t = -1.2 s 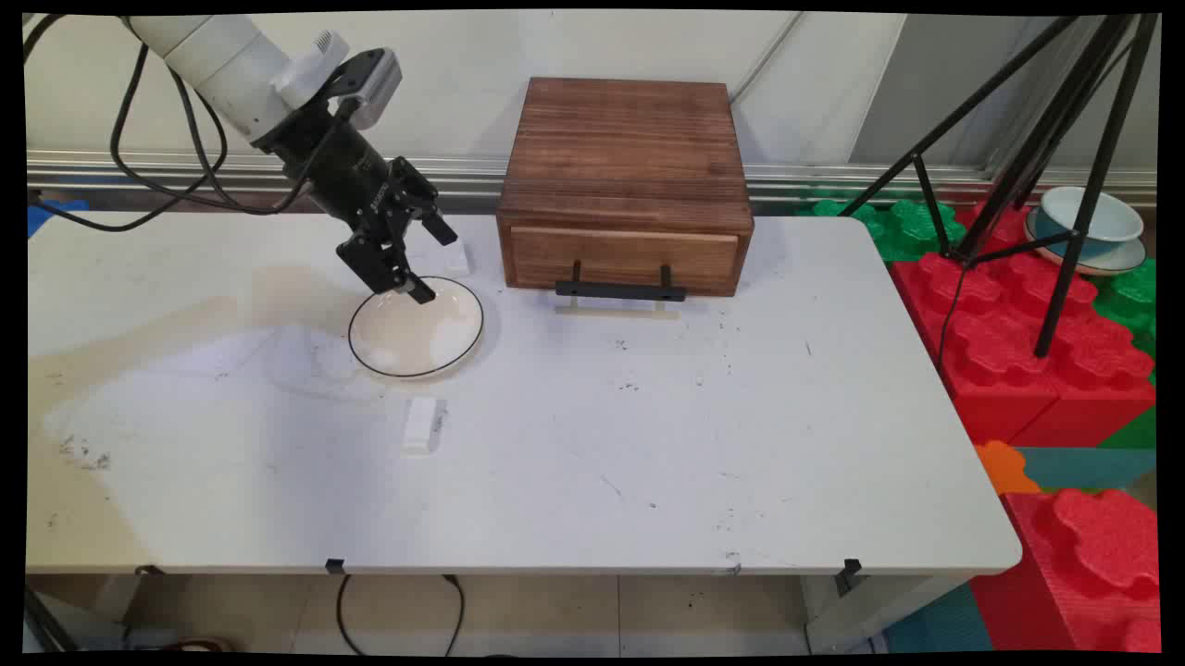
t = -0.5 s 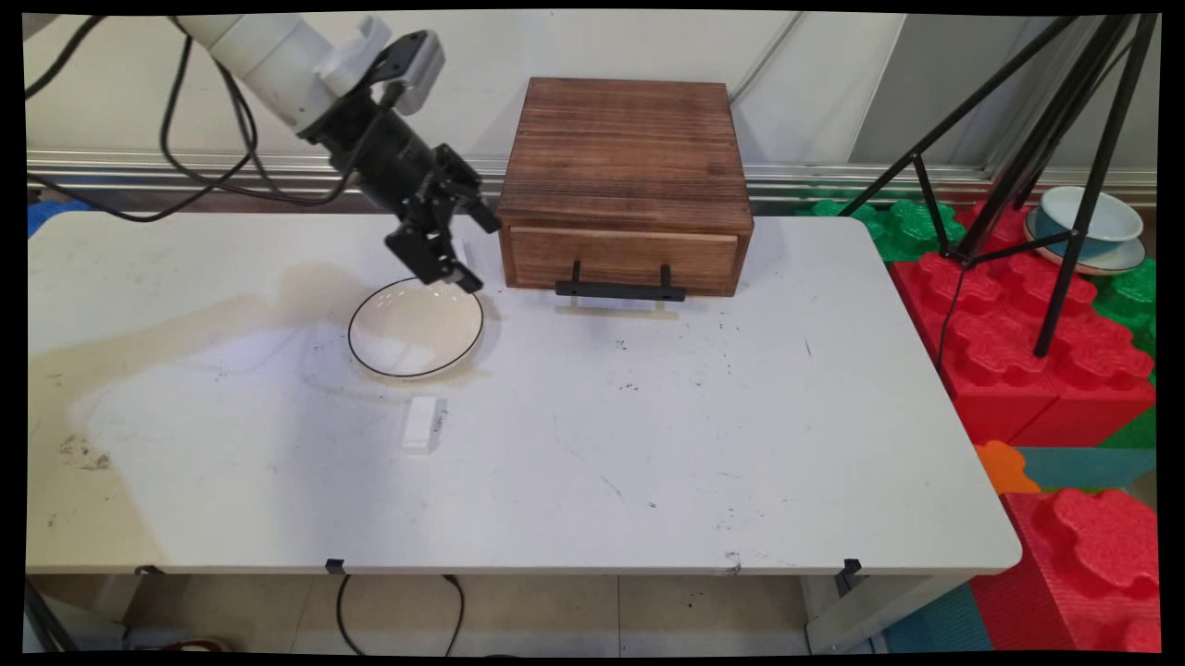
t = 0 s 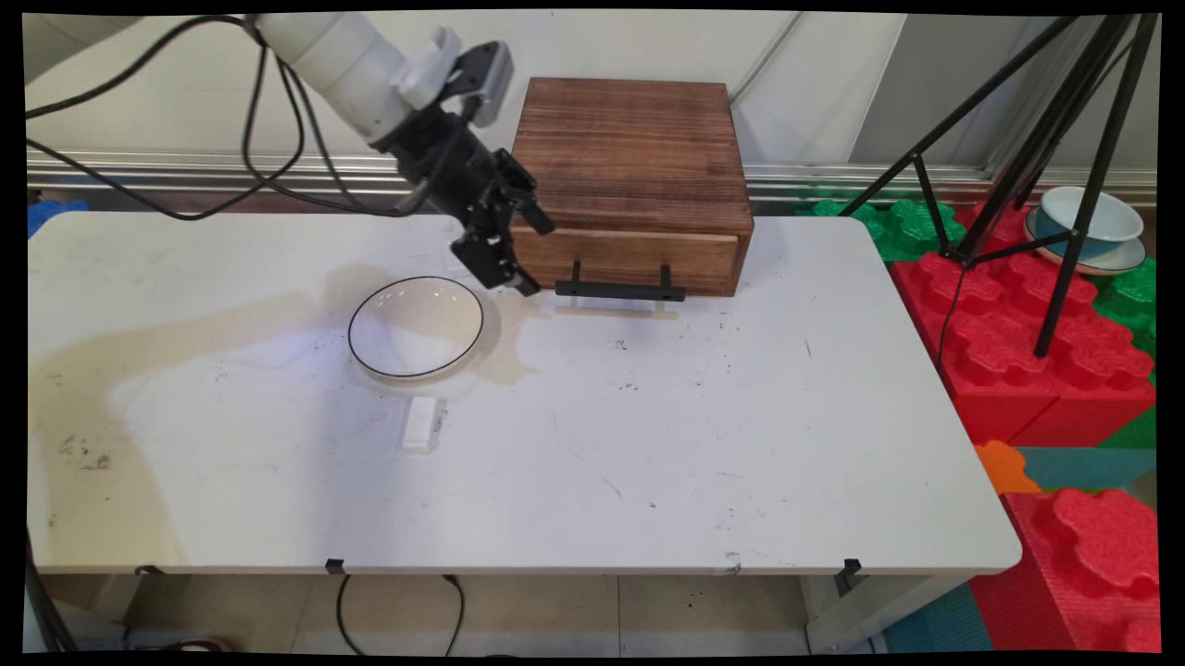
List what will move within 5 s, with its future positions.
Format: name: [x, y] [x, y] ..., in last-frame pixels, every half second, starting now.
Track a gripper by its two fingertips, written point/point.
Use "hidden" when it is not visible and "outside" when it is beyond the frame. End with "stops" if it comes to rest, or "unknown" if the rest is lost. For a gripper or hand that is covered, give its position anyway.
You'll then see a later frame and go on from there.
wooden drawer with black handle: [622, 215] [622, 215] [622, 215] [622, 215] [622, 215] [622, 215] [622, 219] [622, 228] [624, 240] [624, 252] [624, 265]
black robot gripper: [550, 231]/[535, 292] [588, 243]/[577, 304] [611, 256]/[600, 316] [621, 264]/[610, 323] [622, 271]/[612, 328] [618, 280]/[608, 336] [618, 292]/[609, 350] [619, 306]/[609, 366] [622, 322]/[613, 385] [622, 338]/[613, 405] [620, 355]/[612, 424]

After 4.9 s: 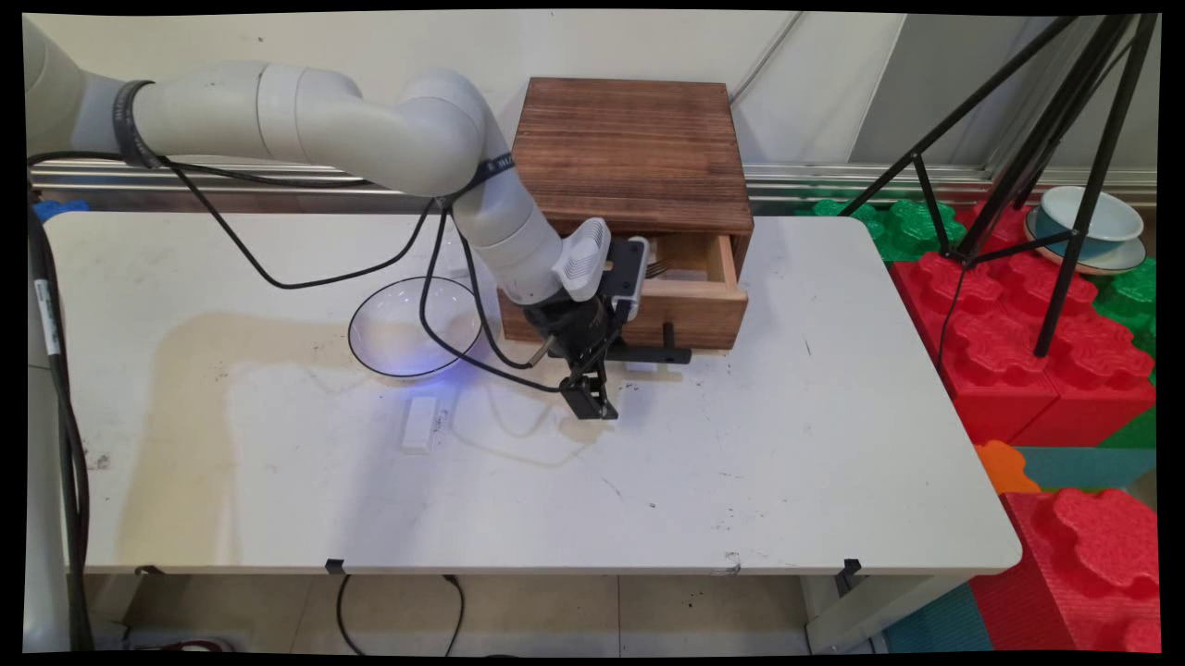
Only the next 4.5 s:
wooden drawer with black handle: [624, 261] [624, 275] [625, 289] [625, 302] [626, 316] [626, 325] [626, 333] stops
black robot gripper: [620, 350]/[613, 418] [619, 370]/[609, 441] [616, 391]/[606, 464] [614, 411]/[603, 487] [611, 431]/[600, 511] [612, 441]/[600, 524] [613, 451]/[600, 538] stops

